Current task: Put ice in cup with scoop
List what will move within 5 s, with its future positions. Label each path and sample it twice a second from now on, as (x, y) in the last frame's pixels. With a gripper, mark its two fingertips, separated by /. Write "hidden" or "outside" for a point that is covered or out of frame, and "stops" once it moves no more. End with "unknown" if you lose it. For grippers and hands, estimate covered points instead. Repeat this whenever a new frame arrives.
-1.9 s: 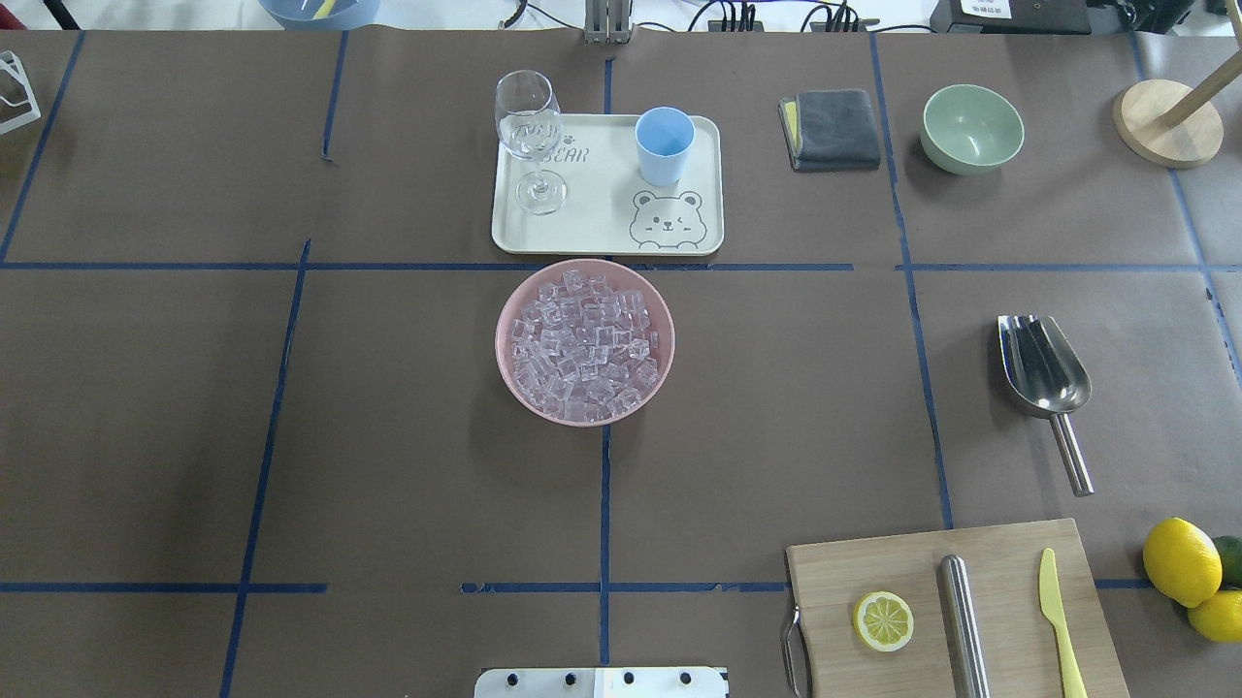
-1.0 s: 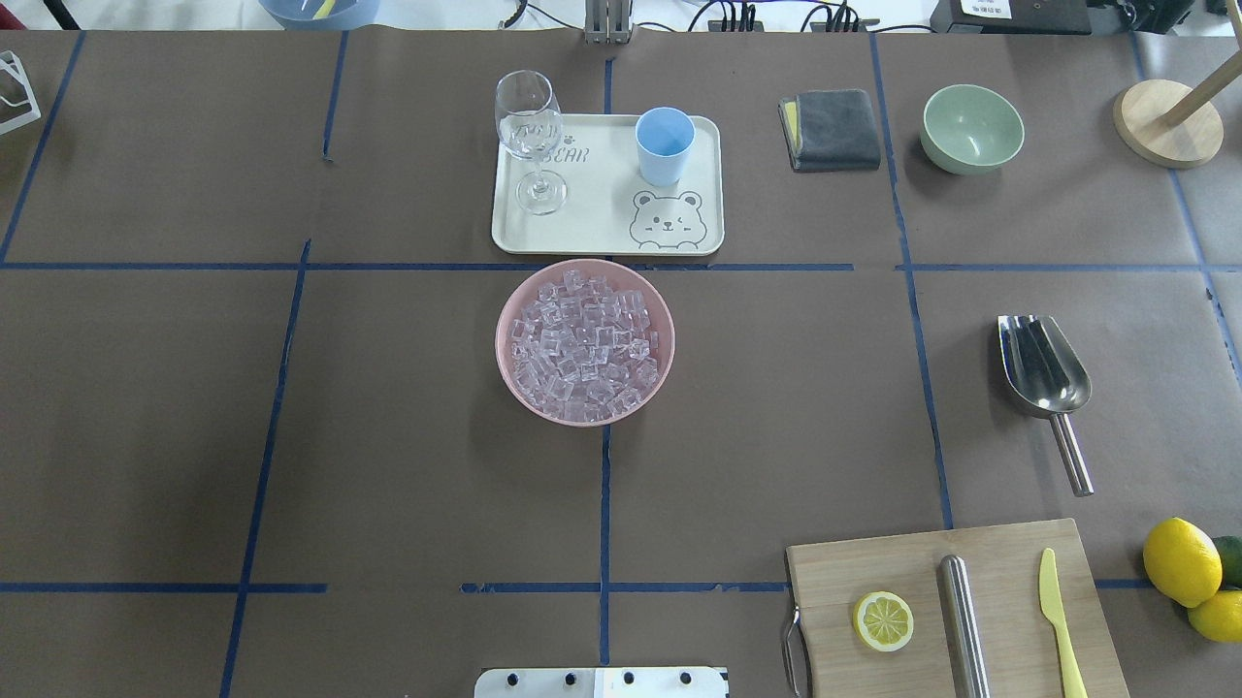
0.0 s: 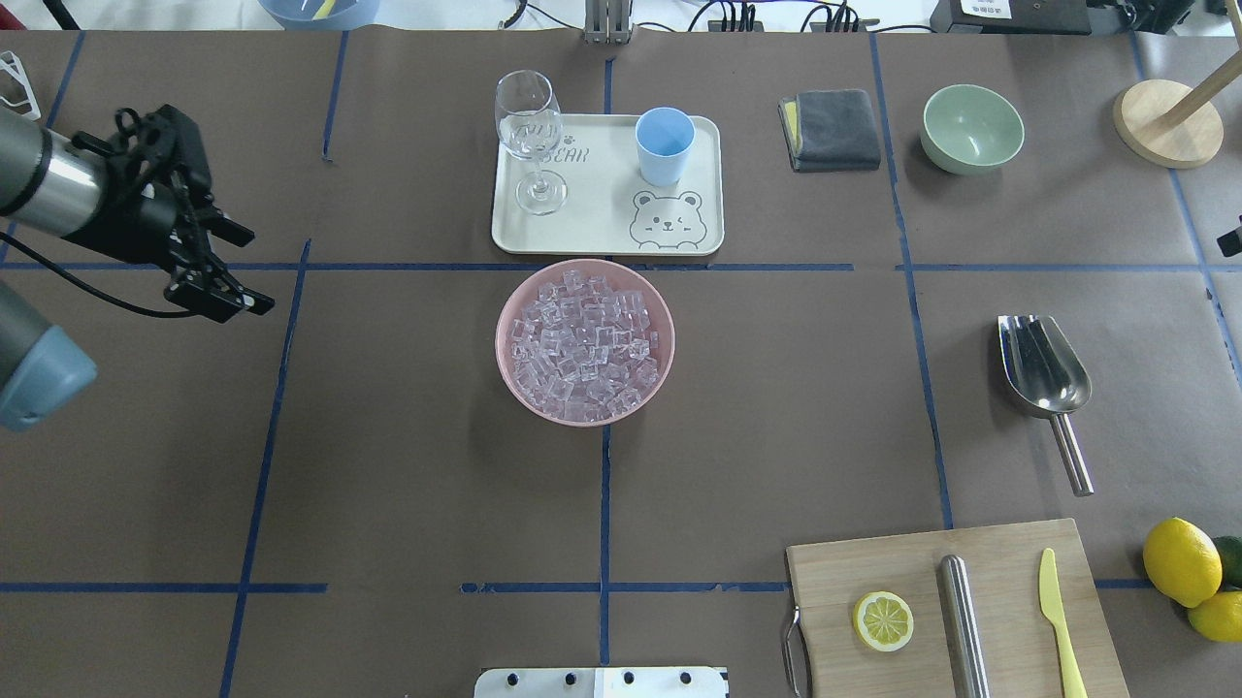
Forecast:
metal scoop: (1046, 388) (1046, 388) (1046, 388) (1046, 388) (1046, 388) (1046, 388) (1041, 368) (1050, 317) (1046, 225) (1030, 192) (1010, 180)
robot's left gripper: (243, 245)/(261, 306) (343, 291)/(344, 357) (358, 291)/(358, 357) stops
robot's right gripper: (1221, 250)/outside (1130, 281)/(1202, 279) (1075, 367)/(1147, 370) (1027, 422)/(1100, 423) (1017, 443)/(1086, 442) (1027, 451)/(1066, 450) (1033, 444)/(1050, 444) (1053, 380)/(1069, 377) (1059, 307)/(1074, 299) (1048, 275)/(1064, 266) (1060, 235)/(1072, 220)

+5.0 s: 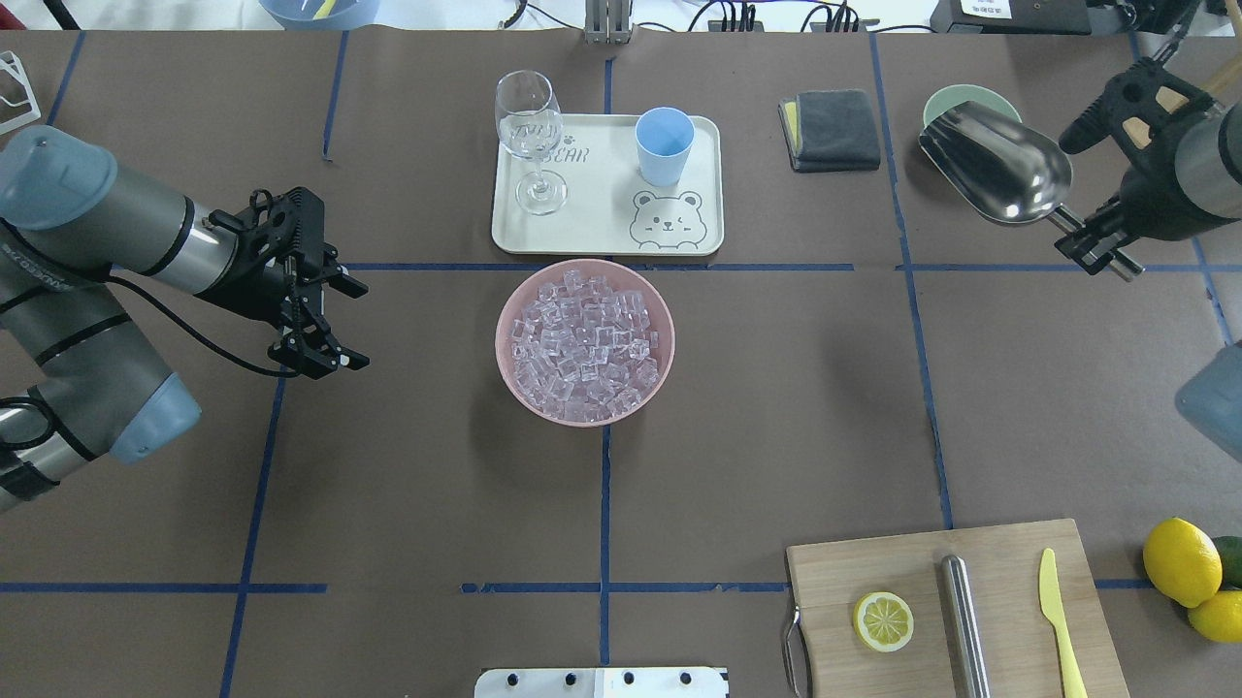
metal scoop: (1013, 178) (943, 206) (873, 233) (816, 254) (776, 276) (742, 292) (720, 308) (708, 320) (690, 326) (678, 333) (676, 334)
robot's left gripper: (363, 299)/(363, 364) (363, 300)/(363, 364) (388, 307)/(387, 371) (419, 314)/(418, 377) (450, 305)/(452, 370) (464, 309)/(468, 375) (470, 311)/(474, 377) (470, 311)/(474, 377) (466, 313)/(470, 378) (471, 311)/(474, 376) (485, 321)/(487, 387)
robot's right gripper: (1061, 237)/(1073, 222) (1015, 254)/(1023, 237) (942, 276)/(947, 257) (886, 287)/(891, 268) (854, 298)/(858, 278) (822, 301)/(823, 281) (783, 306)/(782, 287) (777, 311)/(776, 291) (760, 309)/(758, 290) (748, 318)/(746, 299) (743, 319)/(741, 300)

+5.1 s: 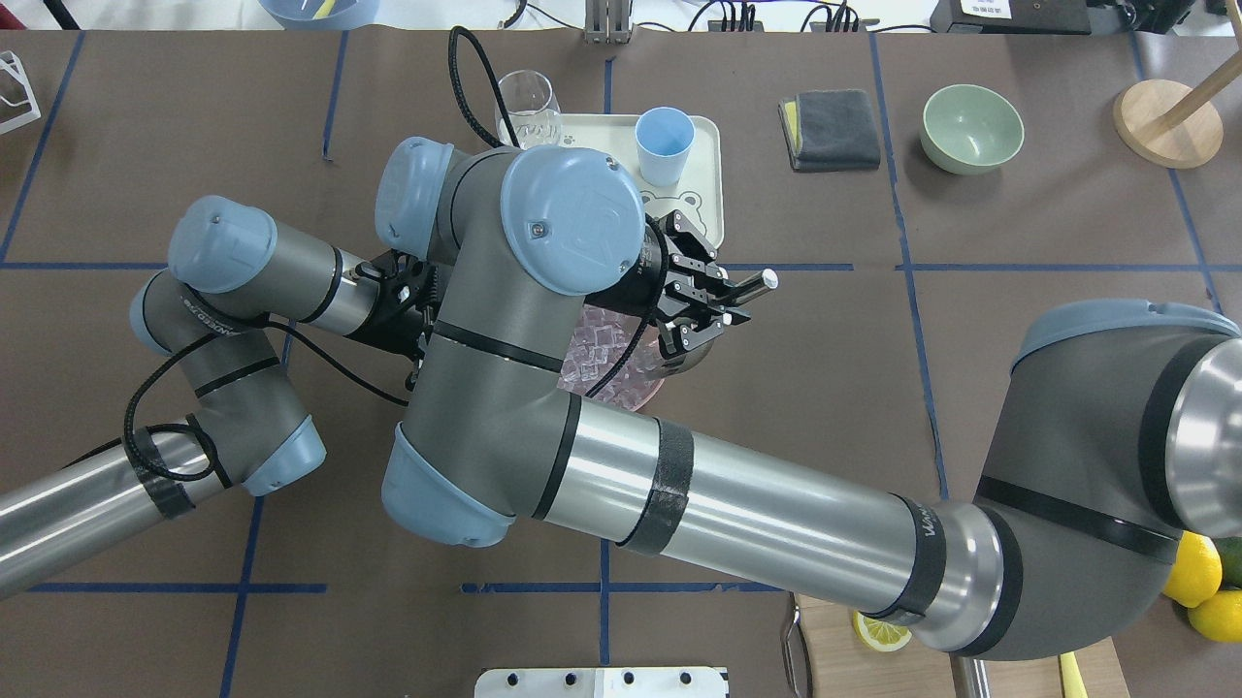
metal scoop: (675, 334) (655, 343) (637, 351) (637, 357) (637, 362) (650, 361) (663, 361) (666, 331) (669, 299) (679, 259) (723, 192)
pink bowl of ice: (584, 341) (584, 341) (585, 341) (593, 340) (602, 339) (610, 339) (620, 336) (608, 337) (594, 338) (582, 339) (582, 339)
robot's left gripper: (489, 325)/(491, 390) (497, 331)/(498, 397) (497, 331)/(498, 397) (495, 329)/(496, 395) (495, 327)/(496, 393) (497, 325)/(498, 391) (497, 324)/(498, 391) (497, 324)/(498, 390) (492, 323)/(494, 388) (461, 311)/(465, 376) (390, 263)/(405, 325)
robot's right gripper: (742, 320)/(740, 301) (726, 332)/(723, 314) (712, 341)/(710, 323) (706, 341)/(704, 324) (724, 349)/(722, 333) (726, 360)/(725, 343) (732, 366)/(732, 350) (732, 356)/(733, 339) (734, 343)/(735, 326) (752, 304)/(755, 287) (796, 246)/(802, 230)

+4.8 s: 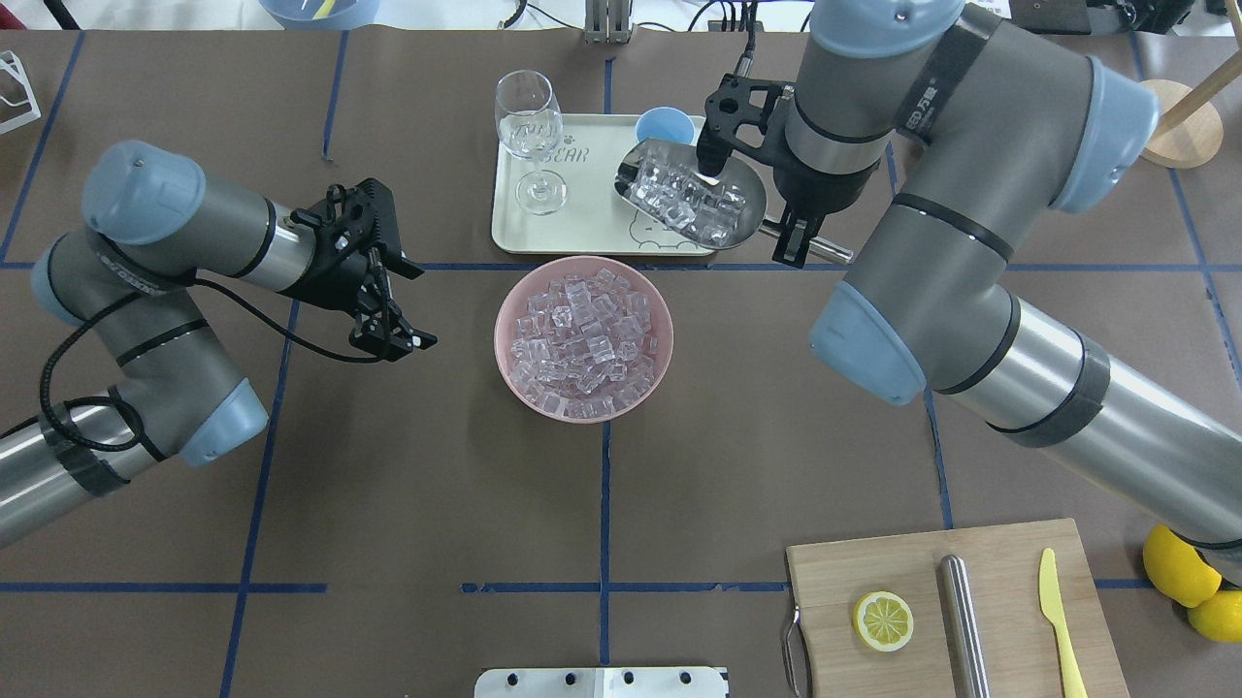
metal scoop: (714, 204) (740, 171) (751, 155) hidden hidden hidden hidden hidden hidden hidden hidden
robot's left gripper: (420, 281)/(431, 345) (309, 216)/(337, 272) (157, 128)/(205, 176) (44, 109)/(108, 151) (18, 117)/(84, 160) stops
robot's right gripper: (784, 259)/(789, 242) (808, 234)/(817, 220) (800, 222)/(812, 211) (798, 205)/(812, 196) (769, 196)/(784, 188) (740, 217)/(757, 210) (724, 217)/(741, 211) (730, 202)/(747, 195) (763, 183)/(778, 173) (799, 178)/(812, 167) (803, 180)/(816, 169)

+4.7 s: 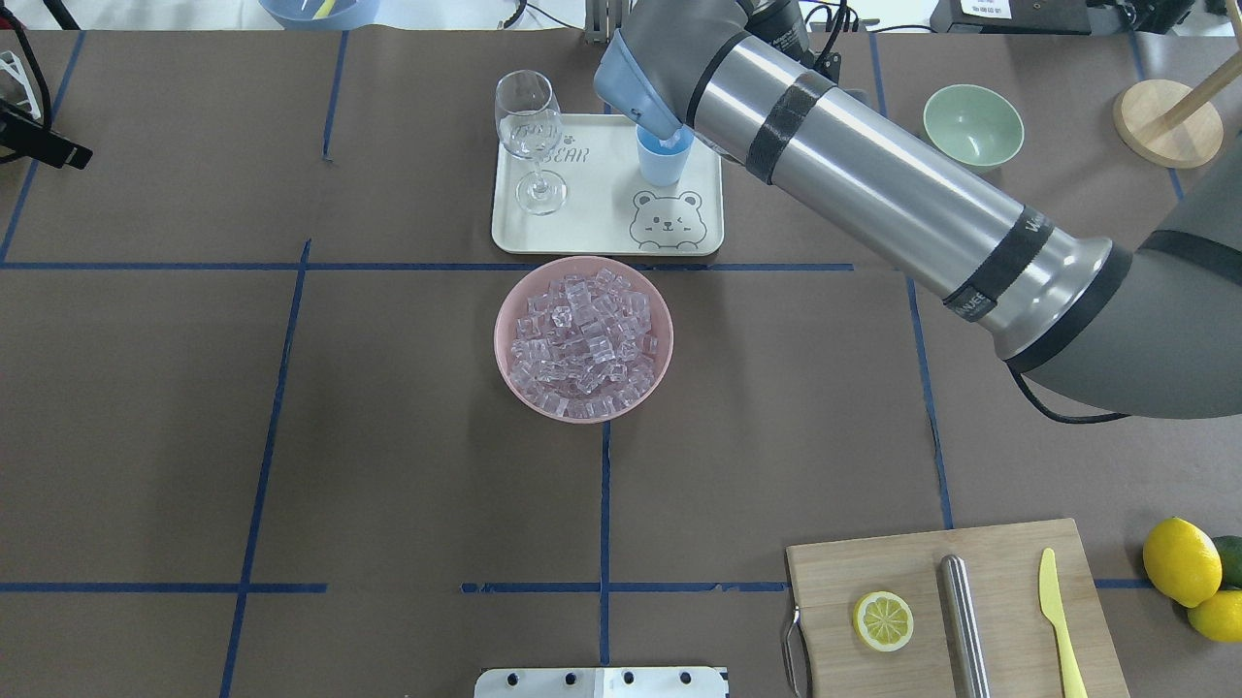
metal scoop: hidden hidden hidden hidden hidden hidden hidden (914, 158) (1025, 191) (1084, 235) (1103, 279)
robot's left gripper: (17, 119)/(83, 161) (17, 120)/(83, 162) (18, 121)/(84, 162) (19, 119)/(85, 162) (18, 118)/(84, 161) (16, 121)/(82, 163) outside/(59, 177) outside outside outside outside
robot's right gripper: (802, 179)/(815, 168) (801, 181)/(814, 170) (799, 183)/(812, 171) (800, 182)/(814, 170) (800, 178)/(813, 166) (803, 176)/(816, 163) (856, 191)/(874, 183) (954, 223)/(972, 217) (1045, 274)/(1063, 269) (1091, 317)/(1109, 314) (1091, 386)/(1109, 386)

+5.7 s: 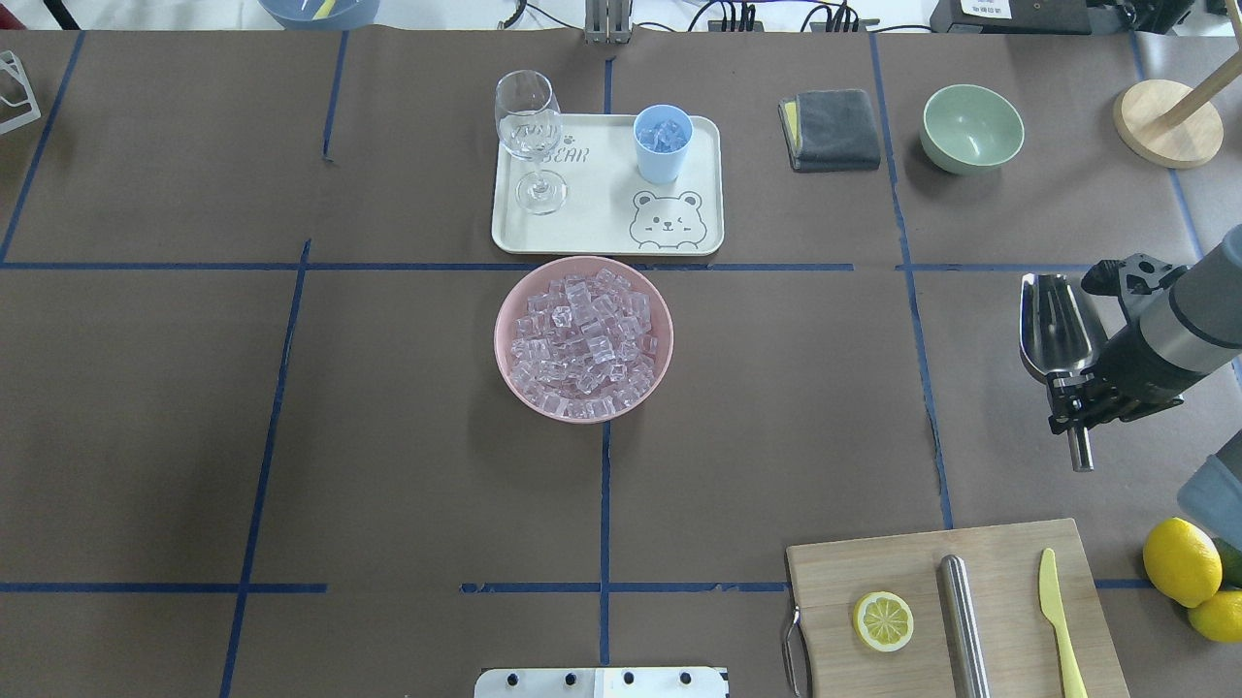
metal scoop: (1058, 353) (1045, 369) (1033, 384) stops
robot's right gripper: (1043, 438)/(1060, 439) (1034, 449)/(1050, 450) (1015, 455)/(1063, 456) (1018, 376)/(1092, 381) (1154, 306)/(1226, 292) outside outside outside outside outside outside

